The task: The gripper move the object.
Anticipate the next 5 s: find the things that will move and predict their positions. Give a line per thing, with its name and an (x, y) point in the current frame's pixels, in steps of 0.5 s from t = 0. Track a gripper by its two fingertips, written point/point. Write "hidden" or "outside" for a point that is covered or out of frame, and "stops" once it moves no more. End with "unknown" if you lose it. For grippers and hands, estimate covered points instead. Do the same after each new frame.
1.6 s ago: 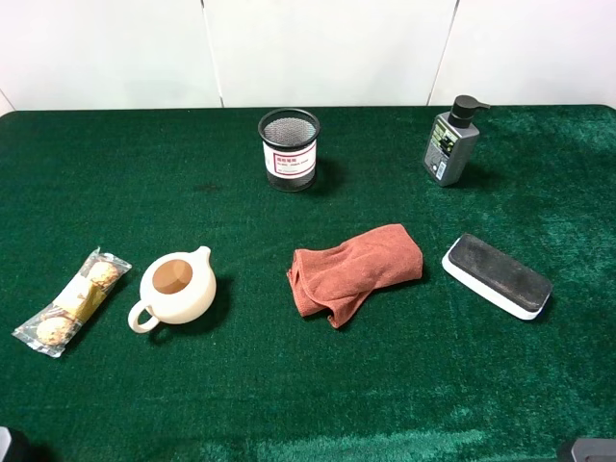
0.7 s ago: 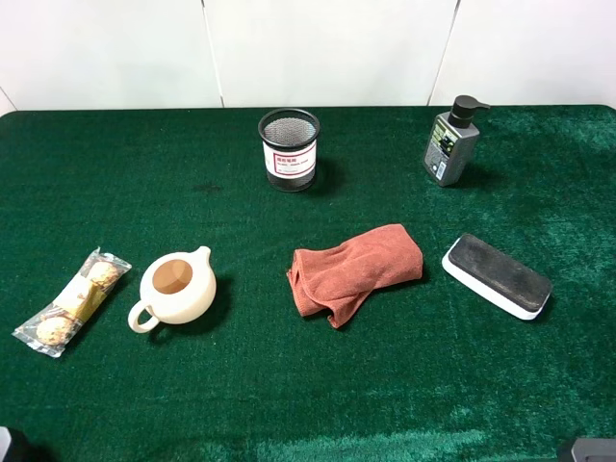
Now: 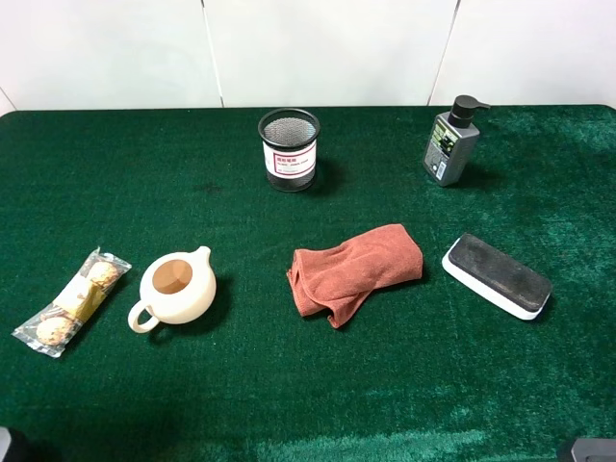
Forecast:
clear packet of gold-wrapped chocolates: (73, 302) (73, 302) (73, 302) (73, 302) (73, 302) (73, 302) (69, 299) (62, 278) (55, 257) (38, 194) (54, 135)
black robot gripper: outside outside (21, 228)/(82, 269) (32, 252)/(90, 290) (50, 273)/(105, 306) (54, 280)/(102, 307) (65, 284)/(84, 297) (59, 265)/(79, 280) (53, 246)/(73, 262) (35, 187)/(55, 203) (53, 126)/(74, 142)

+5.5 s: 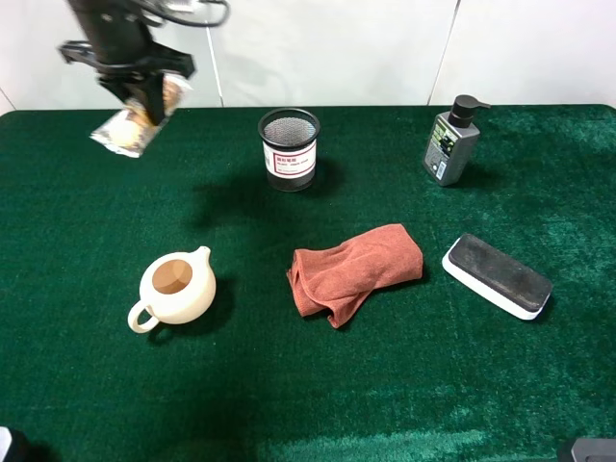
clear packet of gold-wrapped chocolates: (141, 115) (191, 136) (213, 151) (214, 151) (224, 161) stops
black robot gripper: (140, 113)/(157, 125) (190, 132)/(204, 144) (211, 146)/(225, 158) (211, 145)/(227, 156) (194, 142)/(244, 159) (184, 121)/(238, 139) (167, 58)/(229, 76) (135, 10)/(198, 20) (66, 0)/(129, 23) (5, 0)/(67, 43) outside

